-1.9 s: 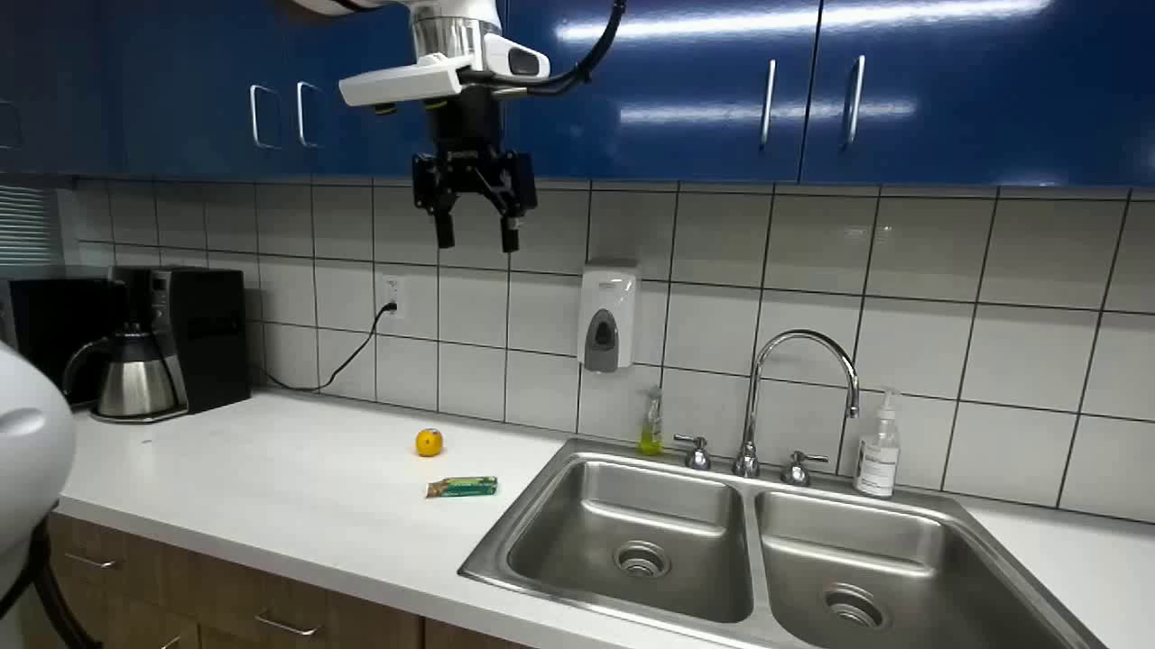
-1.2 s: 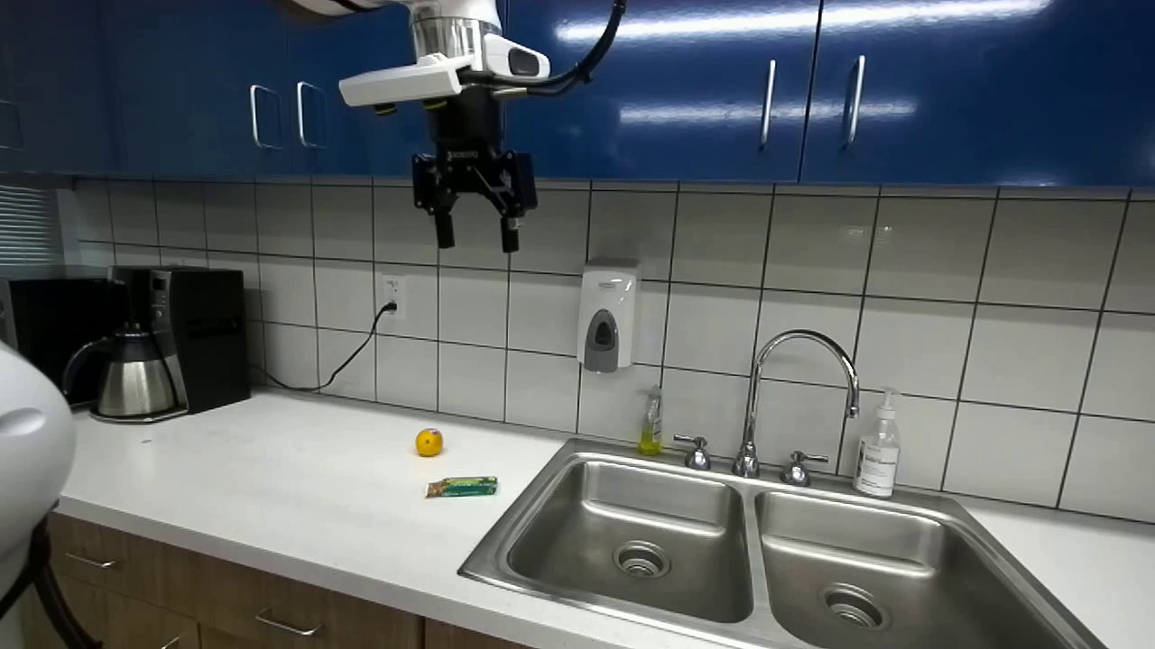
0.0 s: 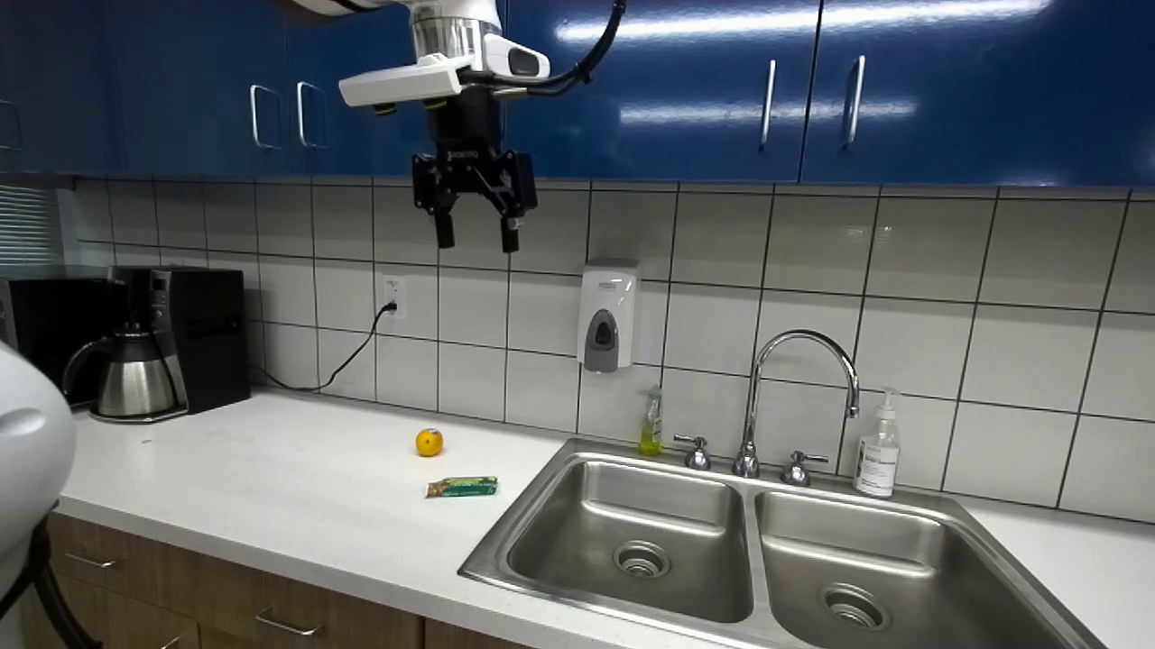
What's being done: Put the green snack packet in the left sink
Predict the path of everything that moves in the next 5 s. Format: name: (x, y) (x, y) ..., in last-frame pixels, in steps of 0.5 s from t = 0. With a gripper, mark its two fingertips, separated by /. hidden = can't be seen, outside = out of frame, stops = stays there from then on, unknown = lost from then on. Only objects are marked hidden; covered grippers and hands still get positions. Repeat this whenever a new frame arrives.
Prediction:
gripper: (513, 251)/(451, 249) (513, 251)/(451, 249) (513, 251)/(451, 249) (513, 251)/(451, 249) (513, 251)/(451, 249) (513, 251)/(451, 249) (497, 279)/(435, 275) (465, 340)/(406, 334) (454, 384)/(398, 379) (445, 421)/(392, 416) (444, 436)/(394, 431)

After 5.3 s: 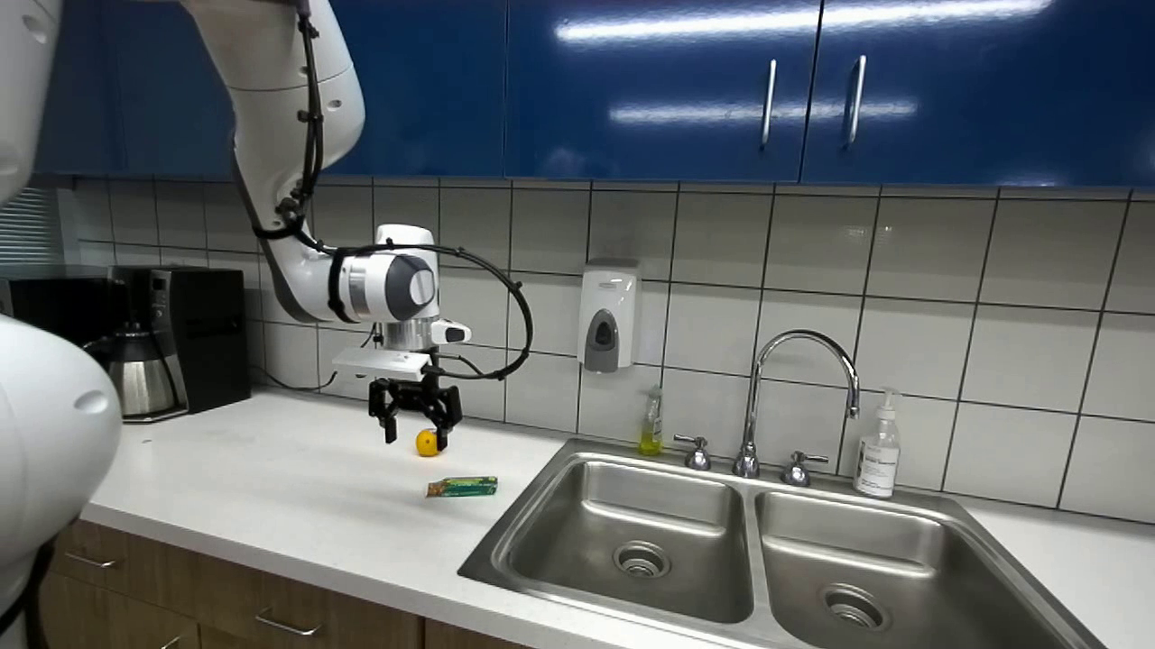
gripper: (442, 447)/(393, 442) (439, 463)/(392, 458) (451, 469)/(406, 465) (463, 472)/(420, 469) (464, 472)/(420, 468) (463, 473)/(420, 469) (463, 476)/(420, 471) (463, 476)/(424, 469) (460, 480)/(428, 470) (467, 485)/(441, 472) (474, 487)/(453, 473)

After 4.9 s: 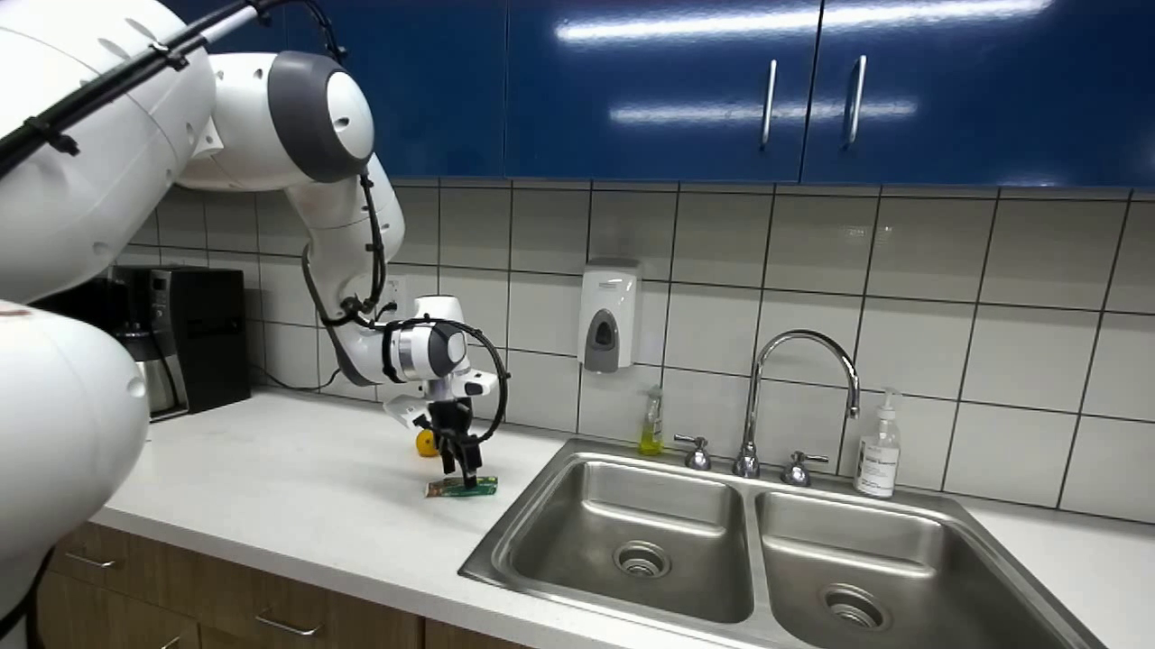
green snack packet: (462, 487) (462, 487) (462, 487) (461, 486) (461, 485) (464, 481) (471, 463) (473, 458) (478, 463) (496, 467) (521, 475)
gripper: (472, 487)/(450, 473) (480, 489)/(460, 475) (483, 494)/(465, 480) (478, 492)/(470, 484) (477, 491)/(470, 484) (480, 488)/(472, 481) (486, 468)/(479, 461) (489, 463)/(478, 457) (495, 465)/(480, 461) (511, 468)/(495, 465) (538, 475)/(522, 471)

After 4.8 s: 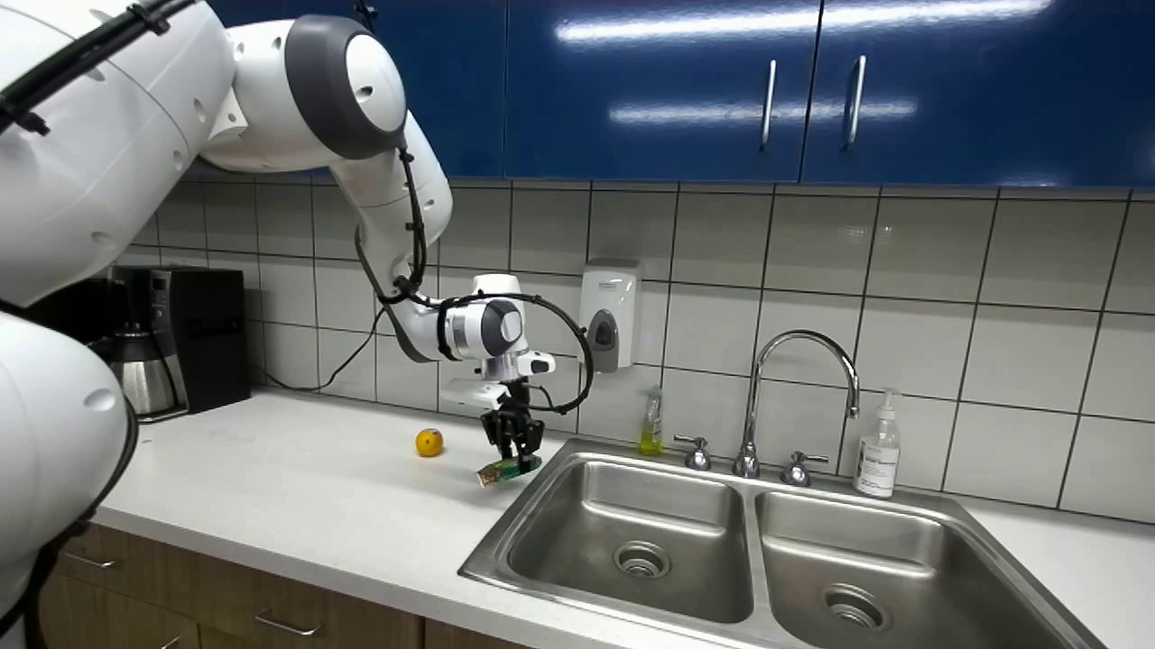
green snack packet: (509, 469) (540, 485) (571, 501) (598, 521) (604, 546) (609, 557) (614, 564) (614, 573) (618, 576) stops
gripper: (526, 471)/(510, 468) (559, 483)/(543, 479) (591, 501)/(575, 496) (618, 524)/(601, 517) (625, 550)/(608, 542) (629, 559)/(613, 551) (631, 568)/(615, 560) (631, 576)/(616, 568) (628, 583)/(612, 575) (630, 587)/(612, 578) (636, 577)/(601, 560)

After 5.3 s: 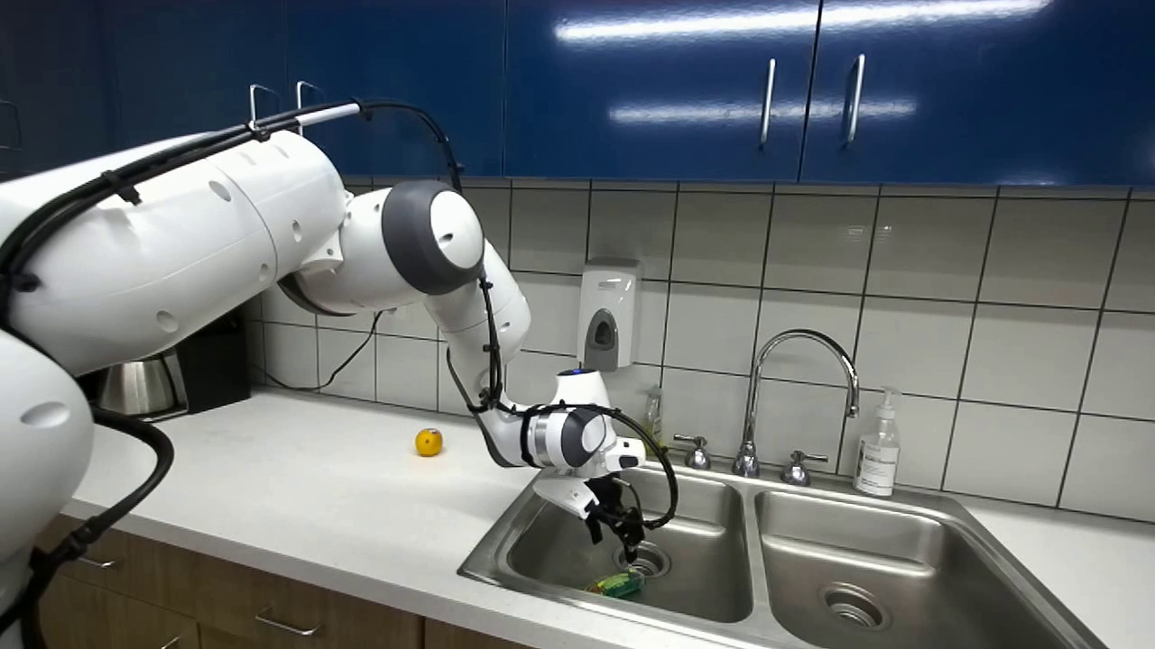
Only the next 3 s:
gripper: (633, 560)/(598, 544) (632, 528)/(598, 516) (613, 506)/(574, 499) (594, 506)/(551, 501) (578, 502)/(532, 497) (549, 503)/(501, 498) (530, 505)/(480, 499)

